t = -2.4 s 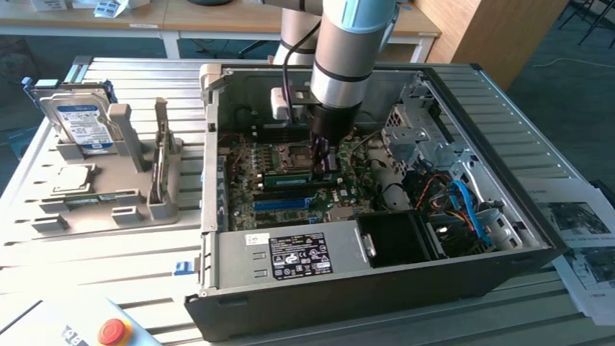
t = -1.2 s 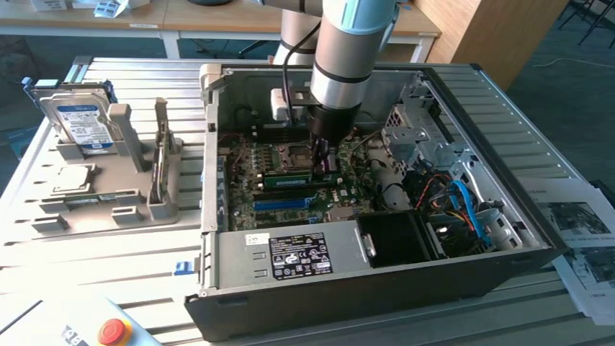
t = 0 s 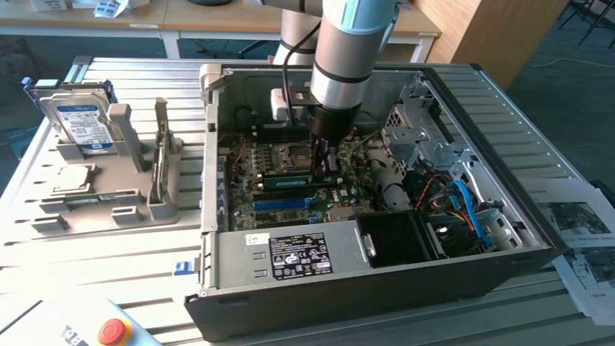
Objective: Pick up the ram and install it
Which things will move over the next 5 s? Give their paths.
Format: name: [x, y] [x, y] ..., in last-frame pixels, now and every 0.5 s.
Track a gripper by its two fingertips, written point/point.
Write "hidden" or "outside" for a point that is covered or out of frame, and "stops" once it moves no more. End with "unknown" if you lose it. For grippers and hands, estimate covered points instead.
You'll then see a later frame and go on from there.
black robot gripper: [316, 184]/[316, 176] [316, 184]/[316, 176] [316, 182]/[316, 175] [316, 181]/[316, 173] [316, 178]/[316, 171] [317, 175]/[317, 168] [318, 172]/[317, 164] [319, 169]/[318, 161] [320, 165]/[319, 158] [321, 157]/[320, 149] [323, 148]/[322, 140]

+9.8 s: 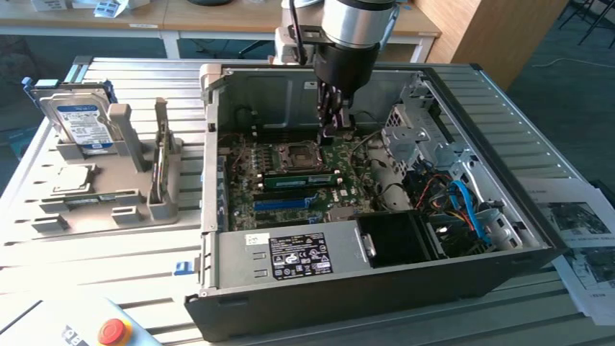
black robot gripper: [325, 141]/[324, 138] [329, 141]/[328, 138] [335, 142]/[334, 139] [341, 142]/[340, 139] [343, 143]/[342, 140] [346, 143]/[345, 140] [345, 147]/[344, 144] [345, 151]/[344, 148] stops

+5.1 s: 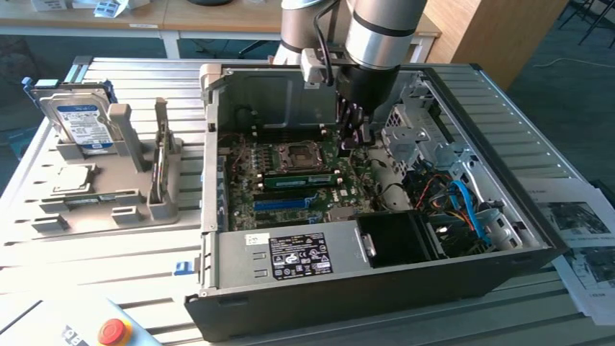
black robot gripper: [343, 156]/[342, 153] [343, 157]/[342, 155] [342, 159]/[341, 156] [341, 162]/[340, 159] [341, 166]/[340, 163] [340, 168]/[339, 165] stops

